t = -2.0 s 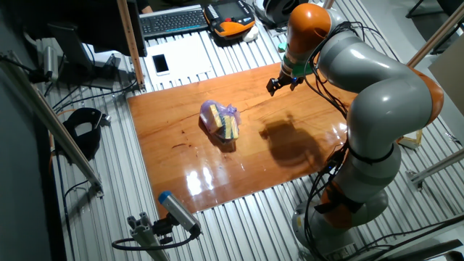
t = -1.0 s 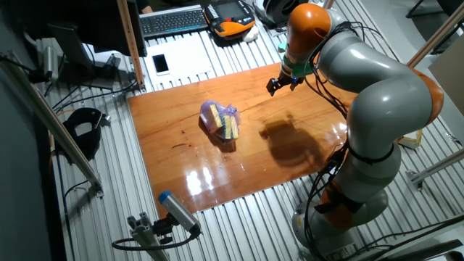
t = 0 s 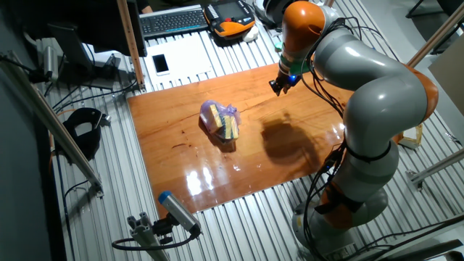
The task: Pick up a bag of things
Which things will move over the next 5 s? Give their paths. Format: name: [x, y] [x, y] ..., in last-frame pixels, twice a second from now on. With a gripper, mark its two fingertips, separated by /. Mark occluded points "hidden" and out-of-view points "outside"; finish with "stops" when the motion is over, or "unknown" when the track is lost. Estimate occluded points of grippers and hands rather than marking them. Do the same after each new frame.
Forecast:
gripper: [276, 94]/[284, 92] [279, 93]/[280, 93] [280, 93]/[280, 93] [276, 94]/[276, 94] [269, 98]/[269, 98] [266, 99]/[266, 99] [263, 100]/[263, 100] [260, 102]/[260, 102] [259, 102]/[259, 102] [257, 105]/[257, 105] [256, 106]/[256, 106]

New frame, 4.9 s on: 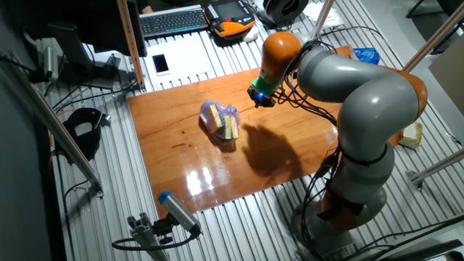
gripper: [256, 106]/[256, 106] [255, 106]/[255, 106] [254, 107]/[256, 108] [254, 109]/[254, 109] [254, 109]/[254, 109] [254, 109]/[254, 109] [253, 109]/[253, 109] [246, 106]/[246, 106] [243, 105]/[243, 105] [239, 104]/[243, 107] [236, 104]/[241, 109]

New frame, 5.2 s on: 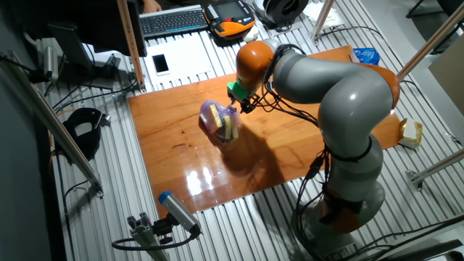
purple plastic bag of sponges: [220, 121] [220, 121] [220, 121] [220, 121] [220, 122] [220, 122] [221, 122] [227, 120] [235, 120] [241, 120] [245, 121]
gripper: [233, 103]/[241, 111] [232, 103]/[240, 110] [231, 104]/[238, 111] [229, 107]/[234, 111] [229, 108]/[233, 112] [231, 109]/[232, 110] [231, 109]/[232, 109] [235, 106]/[236, 106] [238, 105]/[240, 106] [243, 105]/[244, 106] [245, 107]/[247, 107]

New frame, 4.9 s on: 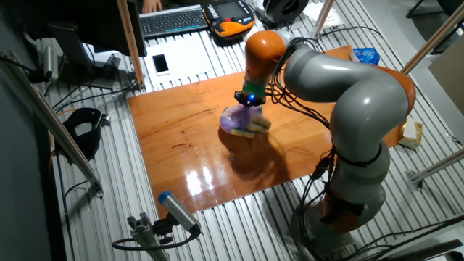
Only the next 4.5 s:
purple plastic bag of sponges: [245, 121] [246, 121] [247, 121] [248, 120] [252, 118] [257, 115] stops
gripper: [245, 107]/[247, 107] [247, 107]/[248, 107] [247, 107]/[248, 107] [247, 107]/[248, 107] [249, 106]/[251, 106] [256, 99]/[257, 99] [258, 98]/[259, 98] stops

